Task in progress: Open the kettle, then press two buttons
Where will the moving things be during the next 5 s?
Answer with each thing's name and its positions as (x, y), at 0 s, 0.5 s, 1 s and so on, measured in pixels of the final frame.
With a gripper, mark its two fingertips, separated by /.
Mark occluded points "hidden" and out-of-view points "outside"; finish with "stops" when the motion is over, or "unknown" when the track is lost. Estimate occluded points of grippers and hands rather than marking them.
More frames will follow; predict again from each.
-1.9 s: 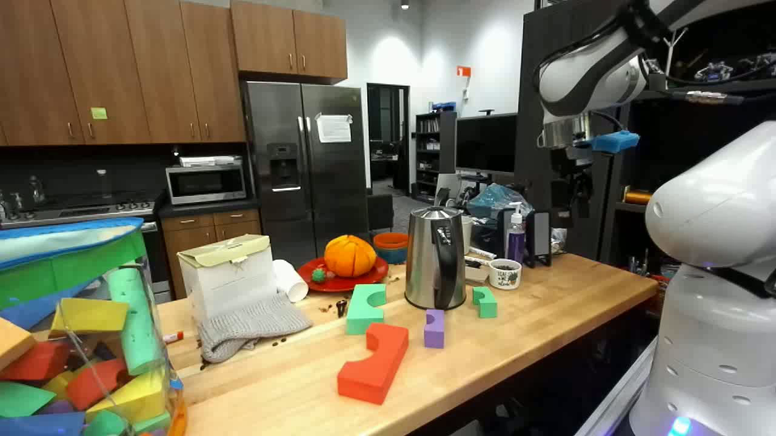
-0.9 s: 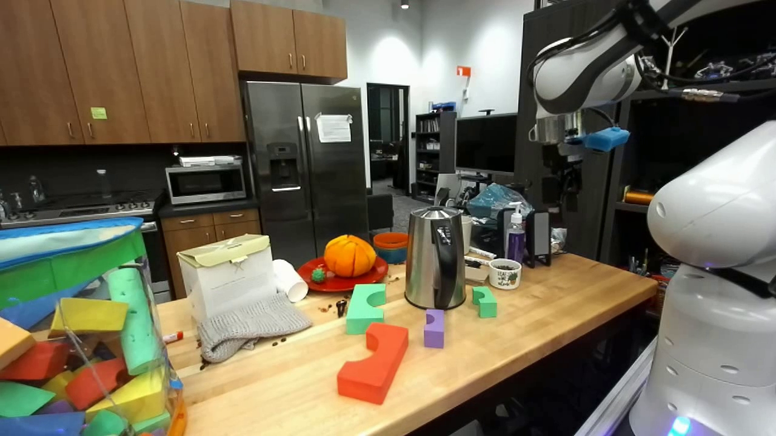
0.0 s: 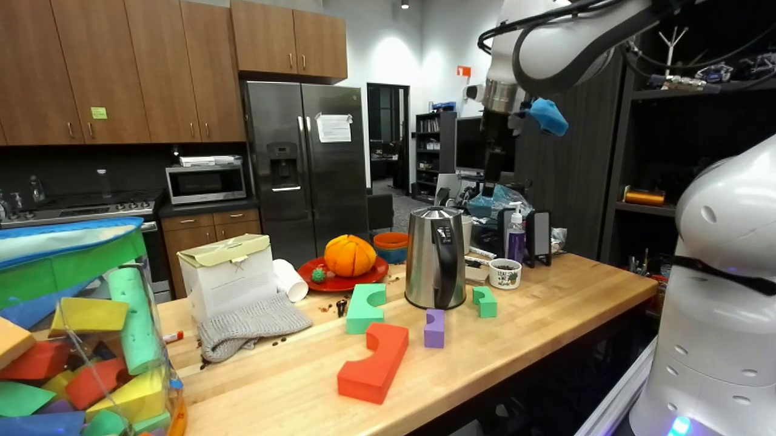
gripper: (487, 178)/(486, 196) (451, 154)/(454, 176) (448, 152)/(451, 175) (438, 143)/(451, 168) (428, 153)/(445, 177) (421, 172)/(439, 194) (422, 178)/(437, 199) (424, 183)/(438, 203) (424, 185)/(438, 204) stops

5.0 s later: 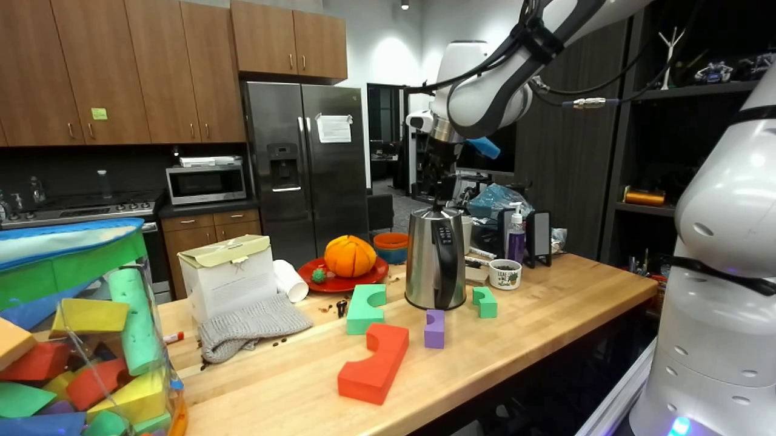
gripper: (425, 190)/(436, 210) (425, 189)/(435, 209) (424, 190)/(433, 209) (425, 191)/(433, 210) (425, 187)/(432, 206) (420, 161)/(428, 182) (428, 146)/(438, 166) (437, 124)/(452, 147) (440, 130)/(465, 155) (431, 144)/(459, 170) (426, 163)/(453, 188)

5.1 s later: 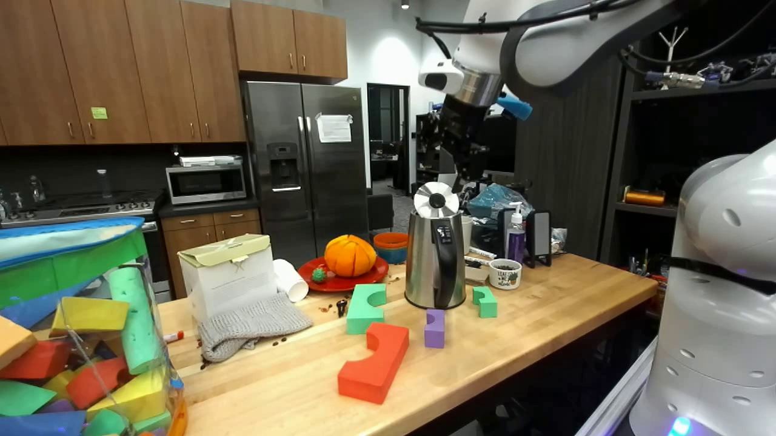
gripper: (427, 167)/(454, 192) (426, 190)/(456, 212) (418, 203)/(449, 224) (416, 199)/(446, 221) (417, 213)/(449, 233) (411, 218)/(443, 238) (408, 218)/(440, 239) (407, 218)/(439, 239) (409, 217)/(439, 238) (409, 216)/(439, 237) (401, 216)/(433, 237)

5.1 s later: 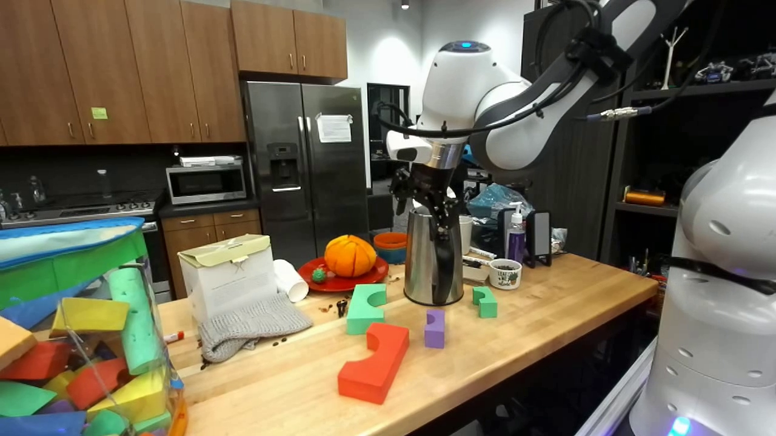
gripper: (400, 214)/(433, 236) (400, 190)/(433, 213) (408, 182)/(440, 204) (415, 197)/(447, 217) (415, 209)/(447, 228) (414, 210)/(446, 228) (412, 209)/(445, 228) (412, 209)/(445, 227) (411, 210)/(444, 228) (408, 209)/(442, 226) (403, 187)/(437, 207)

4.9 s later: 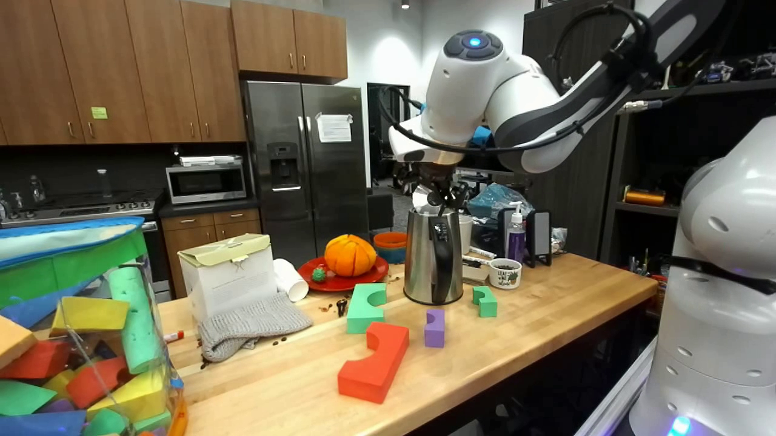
gripper: (404, 193)/(438, 212) (394, 178)/(429, 201) (400, 160)/(430, 186) (420, 149)/(443, 177) (425, 146)/(445, 175) (424, 161)/(447, 188) (415, 163)/(440, 186) (408, 149)/(430, 169) (408, 161)/(427, 176) (415, 165)/(432, 178) (419, 171)/(436, 183)

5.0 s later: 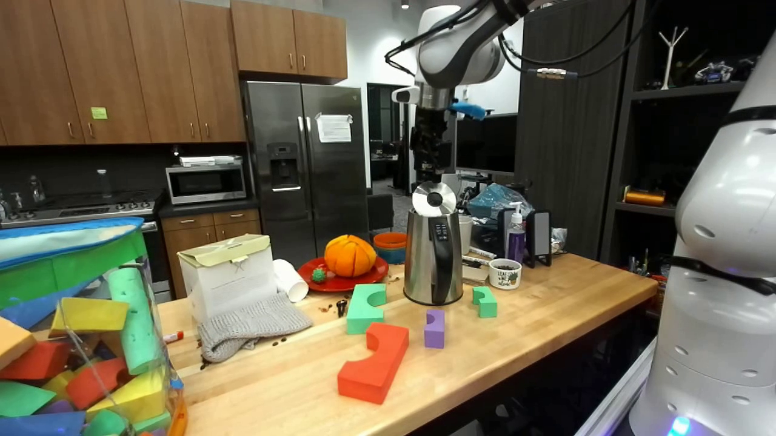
gripper: (419, 171)/(436, 183) (419, 173)/(436, 185) (414, 173)/(430, 187) (415, 179)/(430, 192) (415, 182)/(430, 196) (415, 188)/(430, 201) (414, 192)/(429, 205) (414, 190)/(428, 203) (411, 168)/(426, 182) (419, 164)/(442, 177) (441, 164)/(467, 180)

